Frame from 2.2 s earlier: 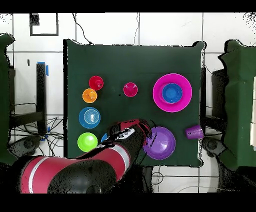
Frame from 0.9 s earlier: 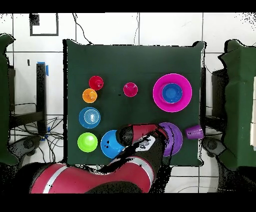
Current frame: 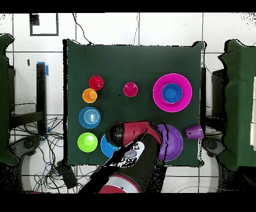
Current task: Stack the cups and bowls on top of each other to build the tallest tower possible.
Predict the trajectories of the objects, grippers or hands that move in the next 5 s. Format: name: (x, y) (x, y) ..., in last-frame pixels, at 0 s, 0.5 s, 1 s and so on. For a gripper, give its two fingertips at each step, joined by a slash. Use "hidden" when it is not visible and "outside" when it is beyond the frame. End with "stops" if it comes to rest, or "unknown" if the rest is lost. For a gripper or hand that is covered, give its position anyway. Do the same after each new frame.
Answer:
purple bowl: (165, 142) (169, 140) (172, 136) (174, 125) (176, 115) (175, 109) (175, 107) (180, 105) (183, 104) (183, 104) (184, 102)
robot gripper: (147, 139)/(150, 140) (150, 138)/(153, 138) (154, 133)/(156, 134) (156, 124)/(158, 125) (158, 114)/(160, 115) (157, 109)/(159, 110) (158, 107)/(160, 108) (162, 106)/(165, 106) (165, 104)/(167, 105) (166, 104)/(168, 104) (167, 102)/(169, 103)

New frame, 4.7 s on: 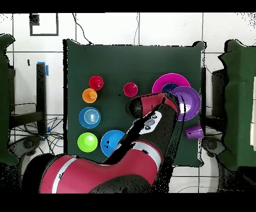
purple bowl: (183, 104) (185, 100) (187, 98) (187, 96) (184, 93) (178, 89) (174, 86) (173, 86) (173, 86) (173, 87) (174, 89)
robot gripper: (166, 104)/(168, 104) (167, 101)/(170, 101) (169, 99)/(172, 99) (169, 97)/(172, 97) (166, 95)/(169, 95) (161, 92)/(163, 92) (157, 90)/(159, 89) (156, 89)/(158, 89) (156, 90)/(158, 89) (156, 91)/(158, 90) (156, 92)/(159, 91)

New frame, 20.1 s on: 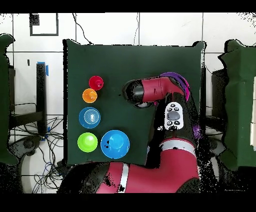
robot gripper: (153, 92)/(155, 92) (152, 93)/(155, 92) (149, 93)/(157, 92) (148, 94)/(158, 92) (148, 94)/(158, 92) (148, 94)/(158, 93) (148, 97)/(158, 96) (145, 102)/(155, 101) (136, 107)/(147, 107) (125, 112)/(136, 113) (122, 114)/(134, 114)

